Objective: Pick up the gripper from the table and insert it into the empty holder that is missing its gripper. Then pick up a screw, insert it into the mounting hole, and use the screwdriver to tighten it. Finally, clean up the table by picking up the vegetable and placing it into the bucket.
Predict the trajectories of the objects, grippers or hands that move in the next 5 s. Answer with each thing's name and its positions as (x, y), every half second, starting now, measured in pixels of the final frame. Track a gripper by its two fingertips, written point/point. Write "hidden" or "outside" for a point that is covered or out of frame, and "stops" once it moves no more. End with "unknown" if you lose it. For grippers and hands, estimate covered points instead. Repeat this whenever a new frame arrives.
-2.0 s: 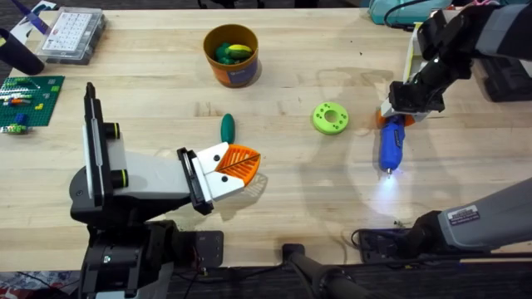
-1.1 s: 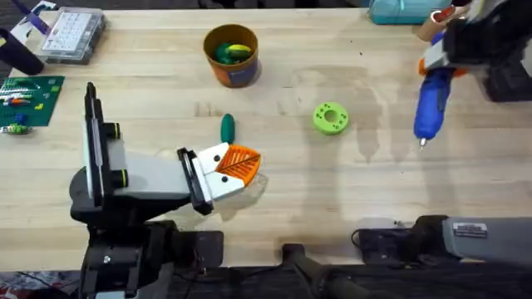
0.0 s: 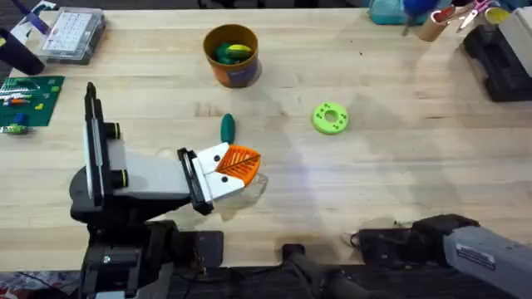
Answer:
blue electric screwdriver: (421, 5) (341, 5) (301, 7) (237, 15) (189, 40) (173, 62) (175, 76) (169, 74) (175, 80) (170, 74) (176, 72)
robot's right gripper: outside outside outside outside outside (136, 48)/(136, 47) (154, 78)/(154, 77) (145, 71)/(146, 70) (153, 78)/(153, 77) (146, 69)/(146, 68) (154, 68)/(154, 66)

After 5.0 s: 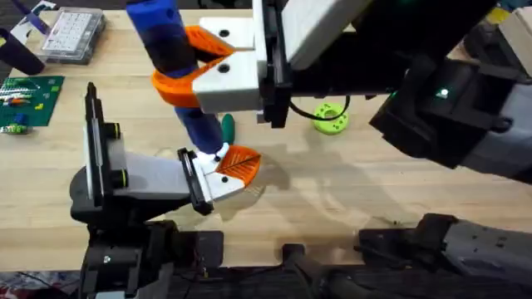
robot's right gripper: (154, 68)/(154, 66) (156, 68)/(156, 66) (156, 68)/(156, 67) (157, 70)/(157, 69) (164, 79)/(164, 78) (153, 62)/(153, 61) (157, 69)/(157, 67) stops

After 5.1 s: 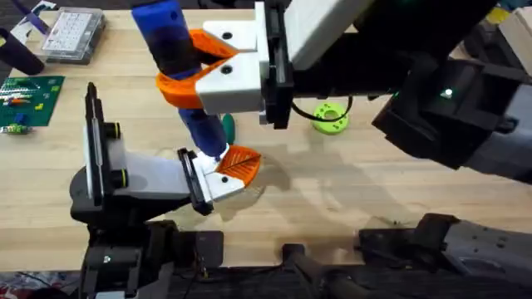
blue electric screwdriver: (180, 76) (180, 76) (180, 76) (178, 73) (177, 74) (178, 77) (182, 60) (190, 29) (263, 37) (291, 43) (303, 47)
robot's right gripper: (158, 71)/(158, 70) (158, 70)/(158, 69) (157, 70)/(157, 69) (155, 67)/(155, 66) (155, 68)/(156, 67) (155, 72)/(155, 71) (140, 54)/(140, 53) outside (254, 3)/(255, 2) (288, 40)/(288, 40) (302, 54)/(302, 53)

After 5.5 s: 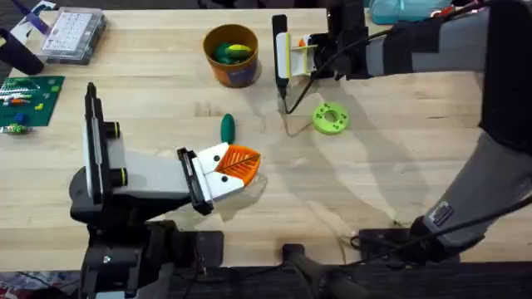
green toy cucumber: (228, 130) (228, 130) (228, 130) (228, 130) (228, 130) (228, 130) (228, 130) (228, 130) (227, 130) (223, 123) (222, 90)
robot's left gripper: (260, 157)/(260, 157) (260, 157)/(260, 157) (260, 157)/(260, 157) (254, 145)/(254, 145) (222, 139)/(222, 139) (176, 114)/(176, 114) (168, 122)/(213, 119) (195, 136)/(235, 134) (212, 128)/(246, 126) (228, 126)/(228, 126) (232, 33)/(232, 33)
robot's right gripper: (303, 57)/(303, 53) (302, 65)/(305, 29) (303, 71)/(317, 36) (336, 30)/outside (373, 52)/(427, 25) (410, 50)/(473, 27) (418, 58)/(482, 35) stops

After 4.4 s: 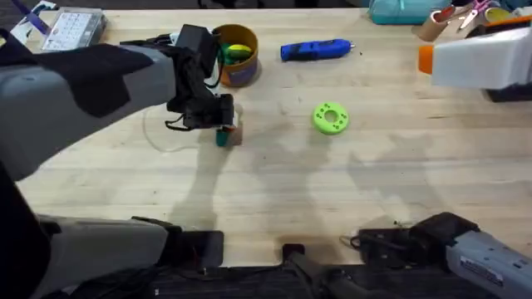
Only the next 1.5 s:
green toy cucumber: (223, 130) (222, 96) (221, 63) (220, 43)
robot's left gripper: (228, 125)/(228, 125) (231, 59)/(231, 59) (230, 23)/(231, 23) (211, 35)/(236, 39)

